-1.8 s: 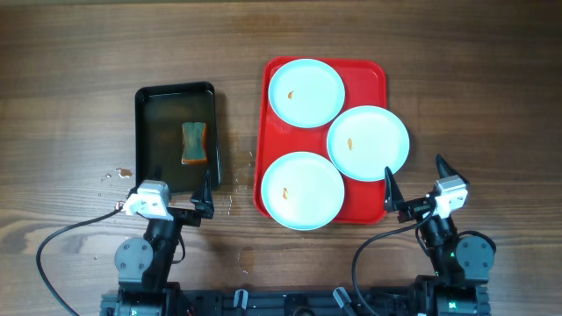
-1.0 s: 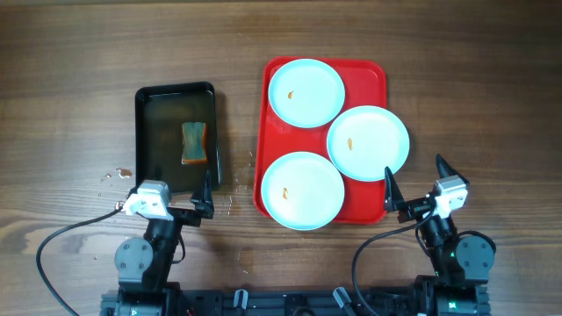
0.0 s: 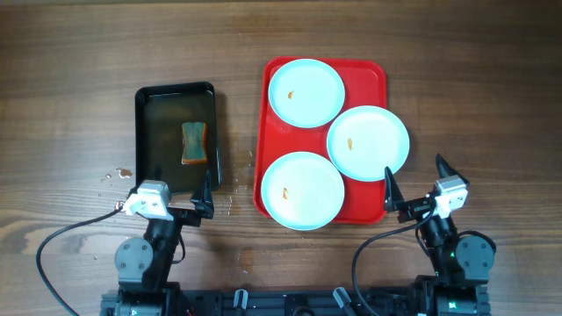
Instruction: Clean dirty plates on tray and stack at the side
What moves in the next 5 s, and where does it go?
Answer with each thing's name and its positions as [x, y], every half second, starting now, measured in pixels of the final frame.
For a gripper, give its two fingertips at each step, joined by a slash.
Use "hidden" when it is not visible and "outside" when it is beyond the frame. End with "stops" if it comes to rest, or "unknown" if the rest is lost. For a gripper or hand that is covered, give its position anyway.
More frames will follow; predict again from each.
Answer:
green and orange sponge: [194, 143] [194, 143] [194, 143] [194, 143] [194, 143] [194, 143] [194, 143] [195, 145] [195, 149] [194, 154] [194, 158]
robot's left gripper: [160, 163]/[205, 167] [160, 163]/[205, 167] [160, 163]/[205, 167] [160, 163]/[205, 167] [162, 162]/[207, 168] [173, 155]/[218, 175] [168, 137]/[212, 136] [177, 153]/[202, 146] [177, 158]/[203, 152] [193, 147]/[193, 146] [181, 143]/[198, 141]
robot's right gripper: [388, 168]/[435, 156] [388, 168]/[435, 156] [388, 168]/[435, 156] [388, 168]/[435, 156] [387, 168]/[434, 156] [376, 182]/[414, 155] [373, 140]/[403, 141] [337, 172]/[366, 171] [333, 168]/[362, 168] [333, 176]/[362, 176] [331, 176]/[359, 177]

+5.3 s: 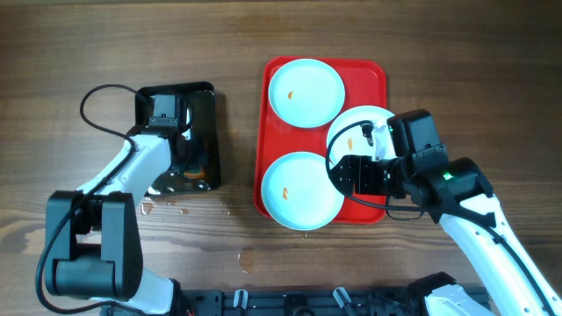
light blue plate: [303, 190] [303, 190] [304, 184] [302, 167] [302, 169] [306, 169] [315, 168] [317, 160] [316, 150] [316, 141] [317, 140]
light blue plate: [368, 143] [368, 143] [370, 141] [378, 132] stops
green and orange sponge: [194, 160] [208, 137] [249, 146] [274, 145] [288, 156] [247, 152] [190, 139] [178, 147] [178, 159] [178, 170] [178, 170]
robot's left gripper: [194, 153]/[194, 153] [204, 127]/[204, 127] [245, 139]/[246, 139] [278, 133]/[278, 133] [296, 152]/[296, 152] [267, 151]/[267, 151] [191, 126]/[191, 126] [175, 155]/[175, 155] [172, 154]/[177, 151] [160, 162]/[197, 143] [160, 162]/[198, 143]
robot's right gripper: [331, 174]/[359, 175] [338, 184]/[357, 186] [339, 183]/[341, 184] [339, 176]/[340, 176] [340, 177]/[340, 177] [341, 182]/[341, 183] [353, 171]/[354, 171] [359, 152]/[360, 152] [350, 138]/[351, 138] stops

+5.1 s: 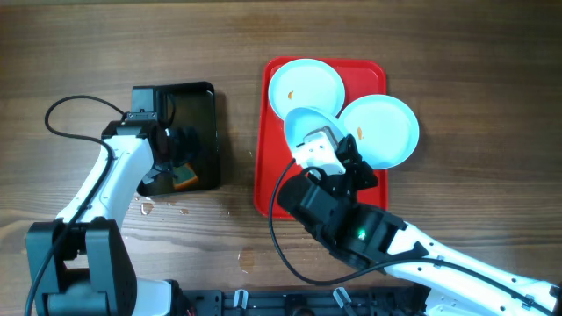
light blue plate: [317, 140] [317, 141] [321, 143] [351, 126] [450, 124] [468, 130] [460, 134] stops
light blue plate: [378, 132] [378, 132] [378, 132] [378, 132] [378, 132] [378, 132] [379, 132] [347, 152] [328, 165] stops
robot's right gripper: [350, 137]/[350, 137] [350, 133]/[350, 133] [351, 137]/[351, 137] [367, 131]/[367, 131] [504, 151]/[504, 151] [453, 124]/[463, 135] [418, 133]/[427, 136] [395, 161]/[395, 161] [362, 162]/[375, 164] [361, 165]/[361, 165] [364, 168]/[365, 168]

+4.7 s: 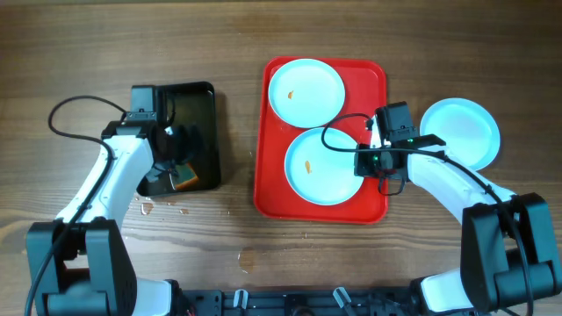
light blue plate: [325, 166] [326, 165] [327, 164] [327, 164] [327, 164] [327, 164] [323, 165] [328, 164] [335, 158] [340, 146] [339, 144]
green and orange sponge: [178, 170] [180, 170] [181, 168] [188, 149] [258, 147] [301, 154] [298, 155] [230, 144] [180, 144] [179, 160] [179, 163]
robot's left gripper: [169, 160]/[205, 142] [175, 164]/[185, 158] [178, 138]/[178, 138] [185, 162]/[185, 161] [284, 136]/[284, 136] [328, 158]/[328, 158] [292, 148]/[292, 148] [239, 131]/[239, 131] [173, 144]/[181, 140] [160, 156]/[199, 141] [160, 156]/[199, 141]
robot's right gripper: [363, 167]/[363, 167] [365, 168]/[365, 168] [365, 168]/[365, 168] [365, 168]/[365, 168] [365, 168]/[365, 168] [365, 168]/[366, 168] [360, 170]/[361, 170] [364, 172]/[364, 172] [374, 146]/[374, 146] [374, 143]/[375, 143] [369, 143]/[369, 143]

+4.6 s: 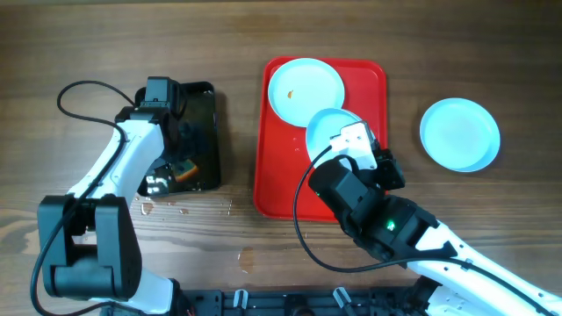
light blue plate: [341, 144] [338, 144] [335, 144] [375, 140] [414, 135] [459, 141] [526, 185] [530, 188] [530, 188] [530, 188] [519, 189]
robot's right gripper: [375, 142]/[376, 142] [365, 142]/[365, 142] [355, 139]/[355, 139] [361, 139]/[362, 139] [389, 134]/[389, 134] [509, 149]/[510, 150] [427, 133]/[443, 142] [423, 145]/[442, 157] [520, 207]/[523, 231] [521, 221]/[522, 232] [520, 230]/[520, 232]

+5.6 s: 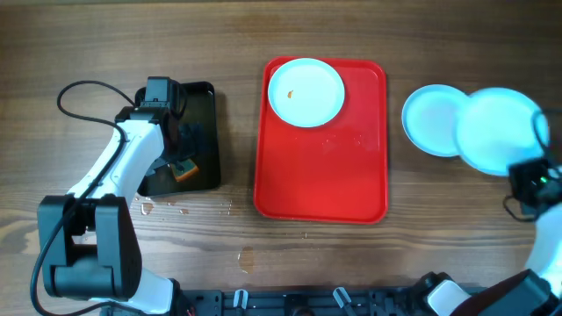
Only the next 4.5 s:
light blue plate: [501, 132] [442, 119] stops
light blue plate: [306, 93] [306, 93] [306, 93] [312, 113] [317, 133] [320, 143] stops
robot's left gripper: [160, 156]/[199, 141] [160, 156]/[199, 141] [161, 156]/[199, 141] [161, 156]/[200, 141] [161, 156]/[200, 141] [172, 167]/[211, 152] [176, 153]/[191, 147] [182, 155]/[182, 154] [179, 158]/[181, 157] [183, 143]/[183, 143]
robot's right gripper: [515, 170]/[515, 170] [471, 140]/[475, 145] [372, 123]/[384, 125] [338, 92]/[351, 89] [350, 120]/[350, 120] [356, 146]/[358, 146] stops

